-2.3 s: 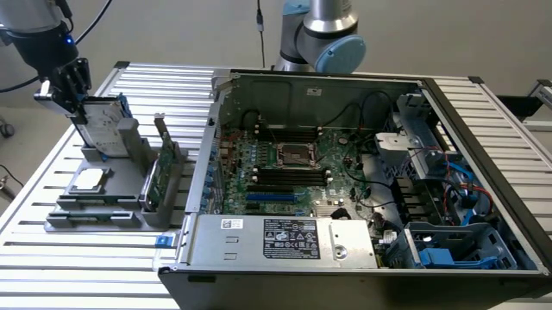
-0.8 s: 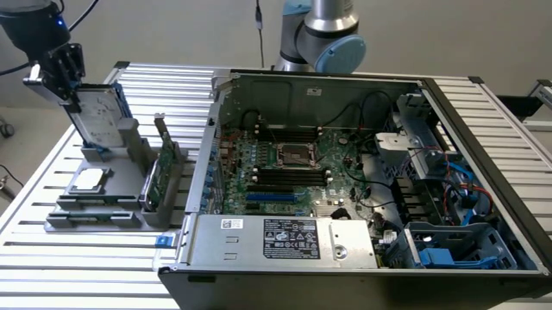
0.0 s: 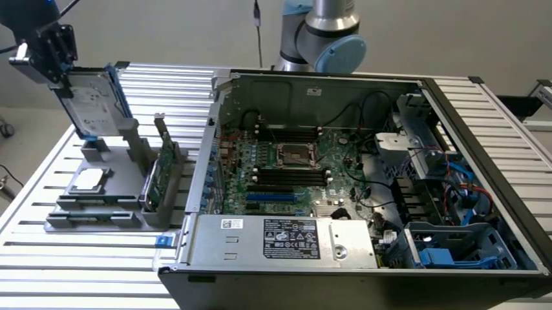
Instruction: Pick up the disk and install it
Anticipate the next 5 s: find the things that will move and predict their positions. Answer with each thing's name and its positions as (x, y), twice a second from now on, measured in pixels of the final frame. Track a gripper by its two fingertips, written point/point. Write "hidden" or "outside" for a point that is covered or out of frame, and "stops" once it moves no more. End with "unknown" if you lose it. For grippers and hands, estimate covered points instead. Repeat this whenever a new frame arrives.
hard disk in blue caddy: (96, 102) (94, 93) (94, 83) (101, 73) (110, 62) (120, 53) (132, 51) (144, 49) (156, 48) (168, 45) (179, 43)
gripper: (76, 93)/(71, 100) (72, 83)/(66, 90) (73, 73)/(68, 80) (81, 63)/(75, 70) (89, 52)/(83, 59) (98, 41)/(93, 49) (111, 38)/(106, 45) (123, 37)/(119, 45) (136, 35)/(132, 43) (148, 31)/(144, 38) (160, 29)/(157, 36)

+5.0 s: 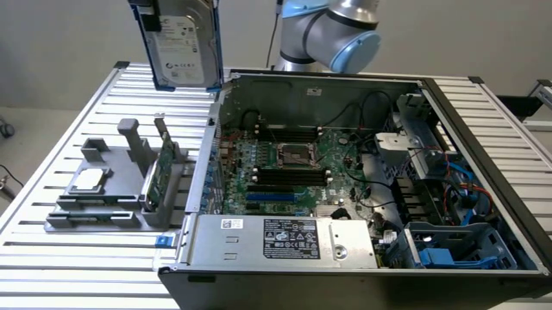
hard disk in blue caddy: (179, 43) (194, 44) (207, 46) (219, 49) (230, 53) (241, 56) (253, 59) (272, 64) (291, 69) (310, 74) (330, 78)
gripper: (160, 29)/(157, 36) (174, 30)/(171, 38) (188, 31)/(186, 39) (202, 33)/(201, 42) (210, 39)/(209, 47) (218, 44)/(217, 53) (232, 48)/(232, 57) (249, 53)/(249, 63) (267, 57)/(268, 67) (285, 62)/(287, 72) (304, 67)/(306, 77)

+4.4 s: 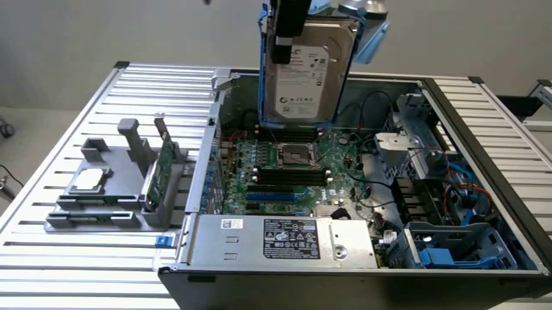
hard disk in blue caddy: (306, 73) (326, 77) (344, 82) (360, 89) (375, 95) (390, 102) (403, 113) (416, 123) (429, 133) (442, 144) (460, 152)
gripper: (281, 61)/(283, 71) (300, 66)/(302, 76) (319, 70)/(323, 81) (338, 76)/(342, 87) (350, 83)/(355, 95) (357, 92)/(363, 105) (364, 102)/(370, 116) (374, 113)/(382, 128) (387, 124)/(395, 141) (405, 134)/(415, 152) (431, 141)/(442, 159)

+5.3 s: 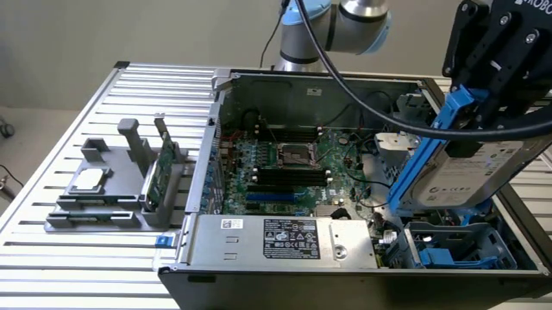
hard disk in blue caddy: (472, 157) (484, 170) (495, 178) (498, 183) (499, 186) (499, 187) (499, 187) (498, 187) (496, 188) stops
gripper: (443, 146)/(455, 165) (459, 160)/(472, 180) (474, 167)/(488, 188) (479, 173)/(493, 193) (477, 176)/(490, 196) stops

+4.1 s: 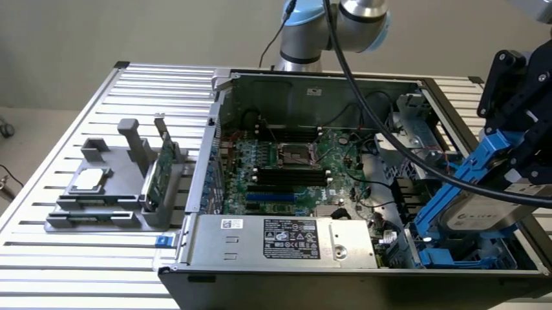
hard disk in blue caddy: (496, 189) (495, 190) (494, 192) (493, 194) (493, 195) (492, 196) (491, 197) (489, 198) (488, 200) stops
gripper: (474, 177)/(485, 197) (475, 178)/(487, 198) (475, 179)/(486, 198) (472, 182)/(483, 201) (470, 184)/(481, 203) (469, 185)/(480, 204) (467, 187)/(477, 206) (465, 188)/(476, 206) stops

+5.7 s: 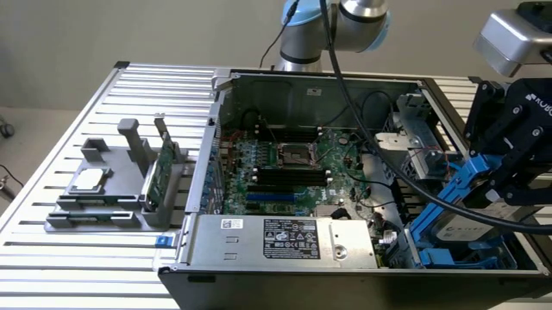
hard disk in blue caddy: (483, 205) (481, 207) (478, 210) (476, 212) (473, 215) (470, 218) (466, 221) (463, 224) (461, 227) (457, 230) (454, 233)
gripper: (460, 193)/(470, 211) (458, 195)/(468, 214) (454, 198)/(463, 216) (450, 200)/(459, 219) (447, 203)/(456, 221) (445, 205)/(453, 223) (442, 208)/(450, 226) (440, 211)/(448, 228) (437, 213)/(445, 231) (434, 216)/(442, 233) (432, 218)/(440, 236)

